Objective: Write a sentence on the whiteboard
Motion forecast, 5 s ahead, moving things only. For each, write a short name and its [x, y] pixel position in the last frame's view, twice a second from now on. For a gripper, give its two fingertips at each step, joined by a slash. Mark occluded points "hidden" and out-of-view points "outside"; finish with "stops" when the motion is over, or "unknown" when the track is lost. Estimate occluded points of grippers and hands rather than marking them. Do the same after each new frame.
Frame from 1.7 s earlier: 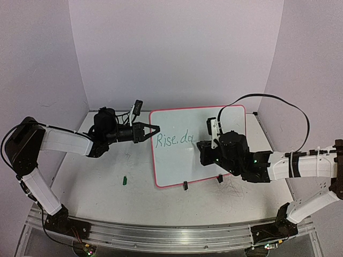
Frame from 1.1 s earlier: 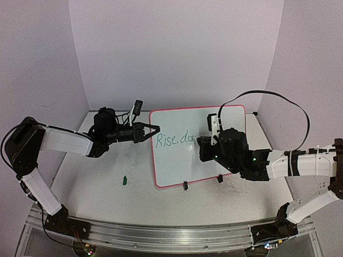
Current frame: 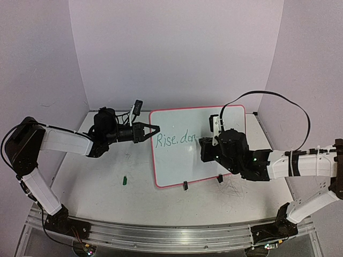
white marker with green tip: [201, 141] [204, 141] [205, 133] [204, 136] [205, 133] [206, 129] [206, 130] [206, 132] [206, 137] stops
right gripper: [199, 141]/[200, 139] [202, 141]/[204, 139] [203, 134]/[204, 132] [202, 136]/[203, 134] [203, 133]/[204, 131] [204, 130]/[205, 128] [204, 130]/[205, 128] [204, 133]/[205, 131] [204, 138]/[206, 136] stops

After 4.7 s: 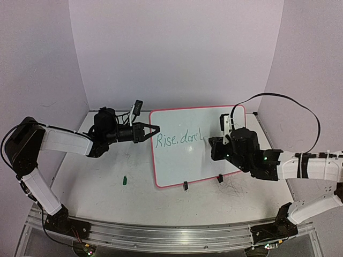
white marker with green tip: [211, 140] [206, 137] [205, 137] [226, 126] [226, 131] [226, 133] [226, 134] [224, 136] [224, 136] [226, 131] [219, 135]
right gripper: [208, 140]/[210, 138] [204, 137]/[206, 135] [203, 137]/[205, 134] [223, 127]/[225, 124] [224, 131]/[226, 129] [224, 134]/[226, 131] [224, 135]/[225, 133] [222, 137]/[223, 135] [222, 137]/[223, 135] [225, 131]/[226, 129] [218, 135]/[219, 133]

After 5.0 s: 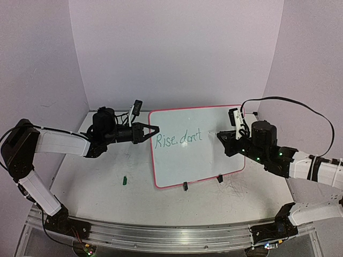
white marker with green tip: [219, 135] [217, 136] [216, 137] [214, 138] [216, 137] [216, 136] [216, 143] [218, 143] [222, 137] stops
right gripper: [217, 135]/[219, 133] [215, 136]/[217, 134] [214, 137]/[215, 135] [212, 138]/[214, 136] [213, 138]/[215, 135] [214, 136]/[216, 134] [214, 143]/[216, 140] [216, 143]/[218, 141] [219, 137]/[221, 134] stops

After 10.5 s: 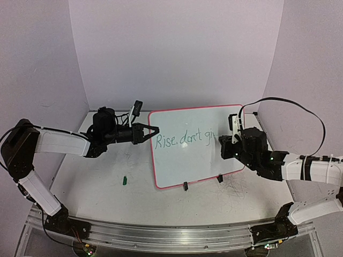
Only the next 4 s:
white marker with green tip: [221, 139] [223, 136] [225, 133] [225, 134] [226, 135] stops
right gripper: [219, 139]/[220, 137] [221, 136]/[222, 134] [222, 133]/[224, 131] [223, 134]/[225, 132] [223, 135]/[225, 133] stops

